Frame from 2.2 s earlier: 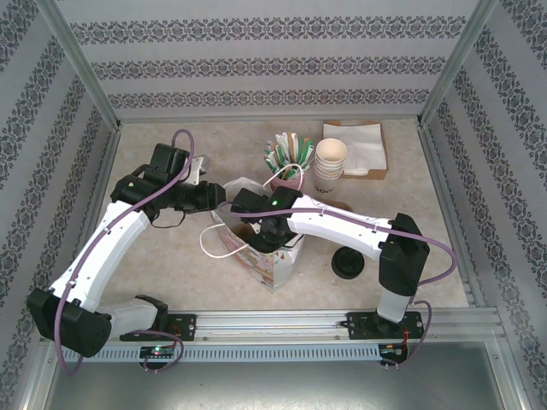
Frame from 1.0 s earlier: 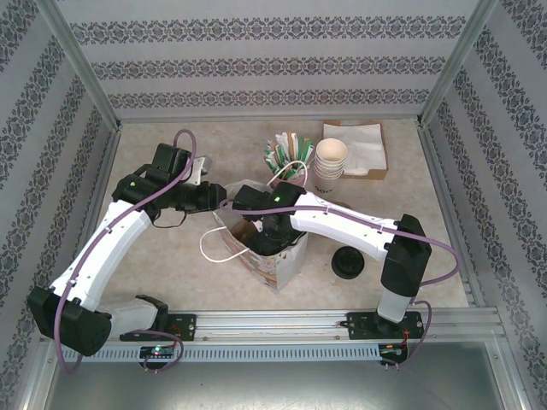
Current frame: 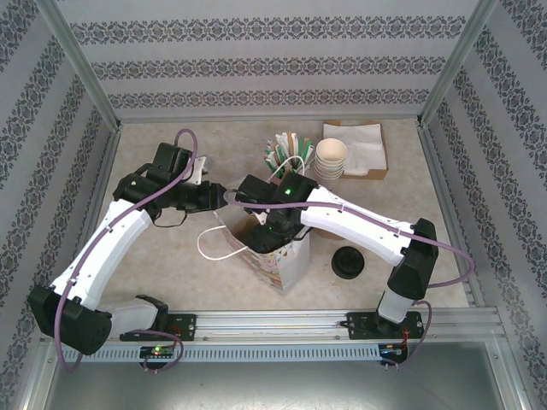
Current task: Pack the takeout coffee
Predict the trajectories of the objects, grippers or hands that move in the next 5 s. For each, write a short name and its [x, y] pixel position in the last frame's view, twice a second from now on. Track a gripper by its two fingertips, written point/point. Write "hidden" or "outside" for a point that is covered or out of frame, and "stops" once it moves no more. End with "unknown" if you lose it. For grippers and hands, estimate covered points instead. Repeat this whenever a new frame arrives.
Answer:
robot's right gripper: [260, 251]/[286, 233] [259, 250]/[285, 232] [258, 249]/[285, 231] [258, 247]/[285, 229] [257, 246]/[284, 228] [254, 243]/[281, 224] [251, 240]/[280, 220] [258, 230]/[286, 210] [280, 207]/[309, 189] [329, 148]/[355, 146] [328, 145]/[338, 147]

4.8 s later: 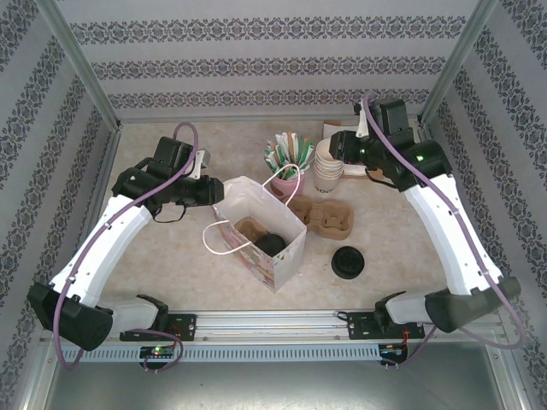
robot's right gripper: [335, 144]/[349, 146] [317, 149]/[324, 151] [313, 155]/[319, 157] [306, 159]/[311, 161] [307, 159]/[311, 160] [309, 163]/[310, 163] [310, 157]/[311, 158] [308, 151]/[312, 152] [312, 147]/[318, 149] [311, 146]/[317, 146] [305, 141]/[313, 140]

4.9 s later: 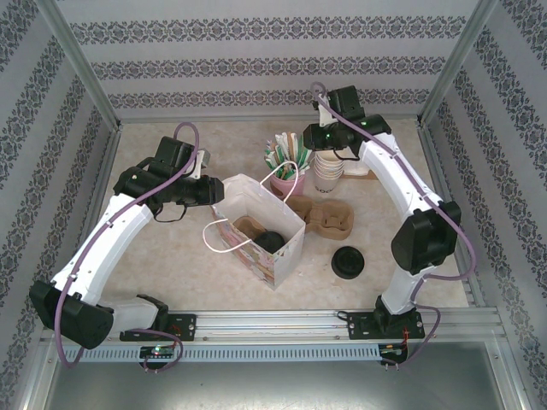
green wrapped straw: [297, 162] [297, 162] [298, 160] [300, 152] [315, 119] [285, 157] [274, 182] [264, 206] [258, 221] stops
robot's right gripper: [307, 140]/[314, 140] [305, 141]/[310, 141] [308, 140]/[308, 140] [308, 122]/[309, 122] [344, 88]/[345, 88] [322, 123]/[323, 123] [254, 176]/[255, 176] [255, 179]/[269, 168] [312, 137]/[329, 132] [381, 119]/[397, 125] [365, 136]/[379, 143]

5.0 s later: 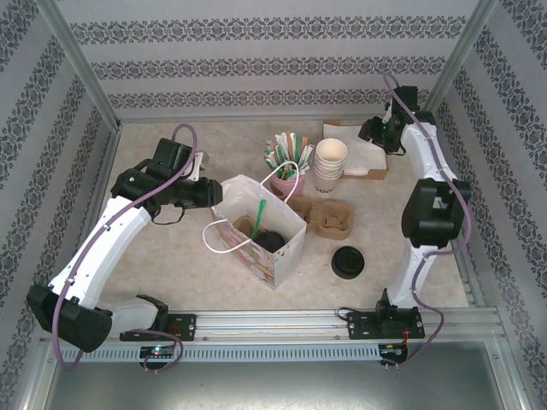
white paper napkin: [355, 149] [355, 149] [355, 149] [362, 130] [348, 97] [318, 109] [284, 155] [251, 202] [253, 212] [259, 221] [261, 222]
robot's right gripper: [365, 136]/[378, 143] [356, 132]/[371, 140] [349, 145]/[359, 150] [360, 137]/[360, 137] [381, 83]/[382, 84] [268, 154]/[269, 153] [249, 206]/[249, 205] [258, 213]/[259, 212] [257, 220]/[257, 220] [261, 228]/[261, 227] [264, 232]/[264, 232]

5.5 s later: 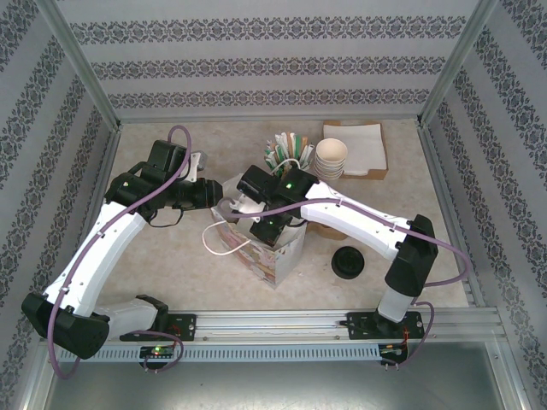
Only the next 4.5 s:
robot's left gripper: [211, 197]/[222, 196] [211, 197]/[222, 195] [216, 177]/[230, 176] [169, 134]/[204, 139] [119, 133]/[157, 125] [124, 179]/[155, 165] [136, 198]/[165, 188] [146, 198]/[174, 191] [155, 199]/[184, 196] [155, 194]/[184, 191]
robot's right gripper: [263, 235]/[263, 234] [256, 222]/[267, 208] [275, 187]/[296, 168] [317, 150]/[358, 137] [392, 164]/[426, 176] [357, 184]/[388, 185] stops

